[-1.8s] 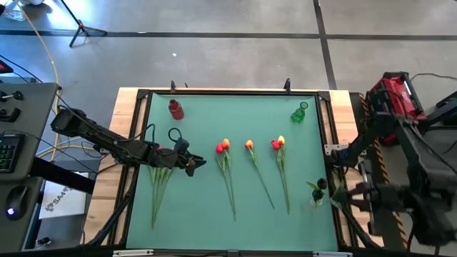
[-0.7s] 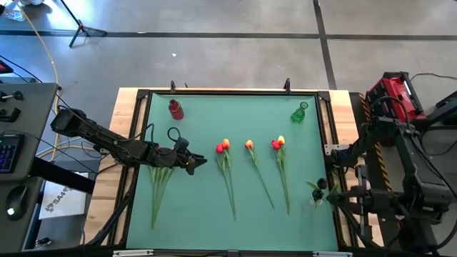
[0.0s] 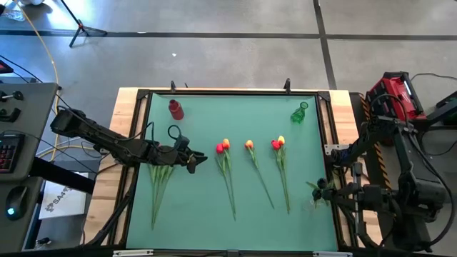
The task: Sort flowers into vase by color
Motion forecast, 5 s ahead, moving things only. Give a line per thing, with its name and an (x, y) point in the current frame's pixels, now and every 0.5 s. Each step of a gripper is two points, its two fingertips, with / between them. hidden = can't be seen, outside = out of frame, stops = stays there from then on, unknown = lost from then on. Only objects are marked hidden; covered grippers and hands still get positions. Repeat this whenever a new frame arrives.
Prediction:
black tulip: (328, 194) (326, 194) (324, 193) (323, 193) (323, 196) (324, 202) (327, 209) (333, 221) stops
robot's right gripper: (323, 194)/(323, 194) (318, 190)/(318, 190) (316, 191)/(316, 191) (314, 190)/(314, 190) (314, 195)/(314, 195) (315, 201)/(315, 198) (325, 211)/(325, 206) (329, 209)/(329, 204) (338, 212)/(337, 208) (353, 246)/(352, 242) (339, 253)/(340, 250)

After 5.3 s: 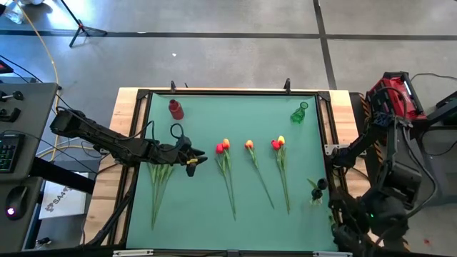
black tulip: (332, 222) (328, 214) stops
black tulip: (161, 180) (161, 180) (161, 180) (161, 180) (161, 180) (161, 180) (161, 180) (161, 180) (161, 180) (163, 179) (168, 173)
robot's left gripper: (205, 154)/(207, 159) (205, 156)/(207, 160) (205, 157)/(207, 161) (199, 146)/(201, 151) (194, 144)/(196, 148) (189, 148)/(191, 152) (170, 154)/(174, 156) (166, 161)/(168, 162) (162, 164)/(165, 165) (167, 163)/(168, 163) (177, 158)/(177, 158)
robot's right gripper: (335, 241)/(337, 238) (333, 228)/(334, 226) (328, 204)/(328, 202) (305, 159)/(306, 157) (280, 127)/(283, 125) (255, 123)/(258, 122) (243, 129)/(246, 128) (243, 129)/(246, 127) (245, 130)/(247, 127) (245, 129)/(247, 126) (233, 133)/(235, 131)

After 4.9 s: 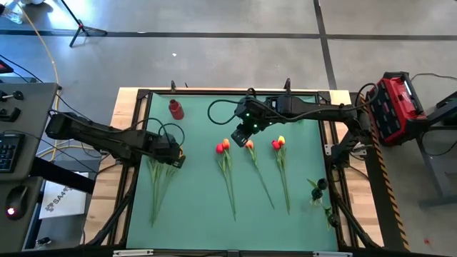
black tulip: (164, 178) (185, 156) (201, 138) (209, 134) (214, 133) (239, 116) (272, 113) (302, 128) (316, 145) (320, 163) (323, 178)
robot's left gripper: (174, 160)/(175, 160) (190, 137)/(190, 137) (201, 121)/(201, 121) (205, 118)/(205, 118) (208, 119)/(208, 119) (206, 117)/(207, 120) (206, 116)/(207, 120) (205, 114)/(207, 118) stops
robot's right gripper: (236, 132)/(239, 130) (221, 139)/(222, 137) (213, 146)/(215, 143) (209, 144)/(213, 137) (213, 140)/(214, 138) (233, 119)/(233, 119) (283, 113)/(283, 113) (306, 134)/(306, 134) (313, 158)/(313, 158) (318, 176)/(318, 176) (318, 180)/(318, 180)

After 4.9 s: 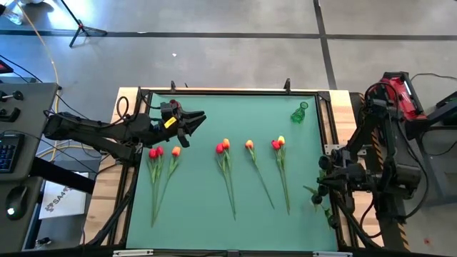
black tulip: (323, 177) (322, 181) (319, 183) (318, 185) (316, 183) (316, 183) (316, 183) (317, 185) stops
robot's left gripper: (205, 113)/(206, 116) (205, 112)/(206, 116) (205, 113)/(206, 116) (205, 114)/(207, 117) (206, 117)/(208, 121) (206, 126)/(208, 130) (206, 131)/(207, 135) (205, 132)/(207, 136) (204, 135)/(206, 138) (201, 141)/(203, 145) (199, 143)/(200, 147)
robot's right gripper: (318, 179)/(318, 179) (318, 182)/(318, 182) (319, 185)/(319, 185) (324, 192)/(324, 186) (328, 183)/(329, 179) (322, 161)/(324, 160) (322, 153)/(322, 152) (311, 172)/(312, 170) (310, 139)/(310, 138) (286, 139)/(290, 138) (282, 135)/(287, 134)

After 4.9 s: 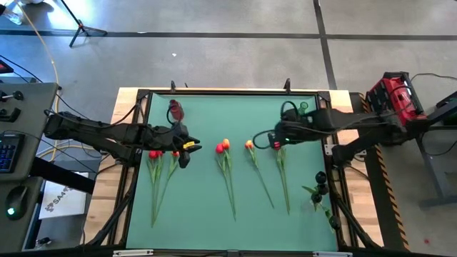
yellow tulip: (283, 168) (283, 168) (283, 168) (288, 167) (292, 168) (291, 167) (290, 167) (290, 161) (288, 136) (286, 111) (294, 90)
robot's left gripper: (200, 142)/(201, 146) (197, 153)/(199, 157) (197, 155)/(198, 159) (197, 153)/(198, 156) (197, 152)/(198, 155) (197, 150)/(198, 153) (197, 148)/(198, 151) (197, 148)/(198, 151) (197, 150)/(198, 153) (197, 154)/(198, 158) (198, 146)/(199, 149)
robot's right gripper: (280, 136)/(284, 134) (280, 140)/(284, 139) (280, 151)/(284, 150) (284, 148)/(287, 147) (286, 150)/(287, 150) (291, 140)/(294, 140) (287, 144)/(291, 143) (284, 146)/(286, 145) (278, 143)/(278, 143) (276, 105)/(276, 105) (304, 69)/(304, 69)

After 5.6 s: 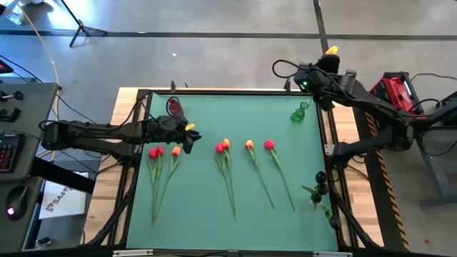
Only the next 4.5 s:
yellow tulip: (321, 72) (319, 72) (320, 71) (316, 74) (307, 83) (305, 87) stops
robot's left gripper: (199, 134)/(201, 137) (200, 134)/(201, 137) (199, 132)/(201, 135) (199, 132)/(201, 135) (199, 132)/(201, 135) (199, 132)/(201, 135) (199, 132)/(200, 135) (185, 146)/(187, 148) (173, 157)/(176, 158) (174, 154)/(177, 155)
robot's right gripper: (327, 59)/(327, 59) (327, 58)/(327, 58) (329, 56)/(329, 56) (324, 59)/(324, 59) (310, 71)/(310, 71) (310, 81)/(311, 81) (309, 78)/(320, 80) (308, 67)/(319, 69) (295, 72)/(306, 72) (289, 76)/(300, 75)

